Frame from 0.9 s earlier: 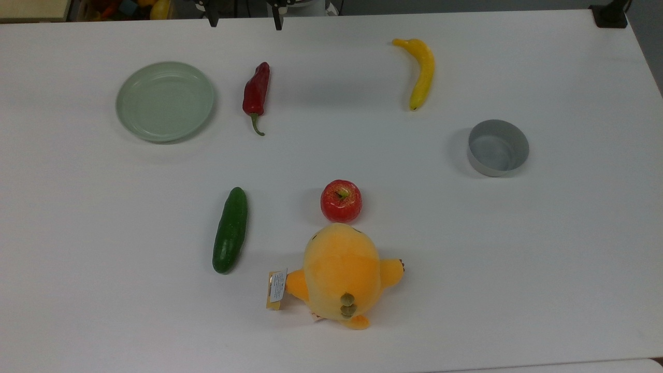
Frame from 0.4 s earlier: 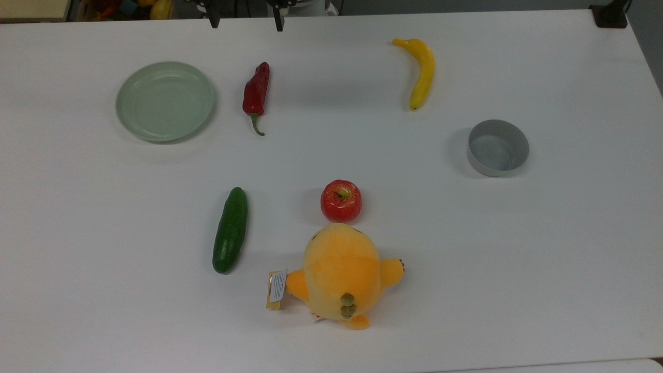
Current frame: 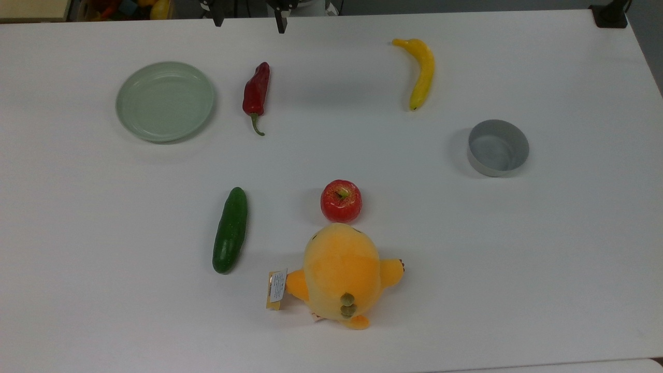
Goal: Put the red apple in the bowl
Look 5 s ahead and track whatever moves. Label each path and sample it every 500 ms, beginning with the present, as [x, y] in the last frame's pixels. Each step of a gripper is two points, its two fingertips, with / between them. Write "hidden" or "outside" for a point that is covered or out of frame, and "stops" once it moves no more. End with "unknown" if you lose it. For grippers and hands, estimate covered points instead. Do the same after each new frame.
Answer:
red apple: [341, 201] [341, 201] [341, 201] [341, 201] [341, 201] [341, 201] [341, 201] [341, 201] [339, 202] [350, 192] [396, 161]
black two-finger gripper: [219, 26]/[282, 32] [231, 35]/[294, 41] [258, 69]/[317, 74] [290, 118]/[348, 123] [310, 160]/[364, 169] [309, 175]/[361, 186] [309, 185]/[360, 194] [314, 190]/[365, 198] [318, 196]/[362, 203] [331, 190]/[371, 195] [377, 159]/[417, 159]

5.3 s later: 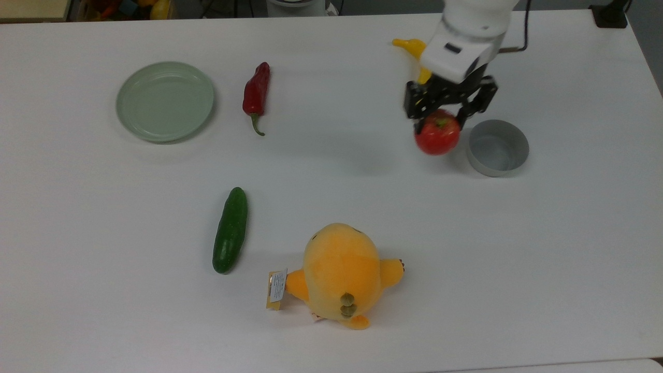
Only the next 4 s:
red apple: [437, 133] [475, 127] [496, 134] [503, 142] stops
black two-finger gripper: [417, 132]/[460, 126] [457, 127]/[496, 120] [481, 134]/[515, 124] [491, 135]/[526, 125] [493, 129]/[534, 120] [471, 97]/[518, 96] [399, 50]/[454, 55] [309, 40]/[370, 47] [250, 48]/[311, 56]

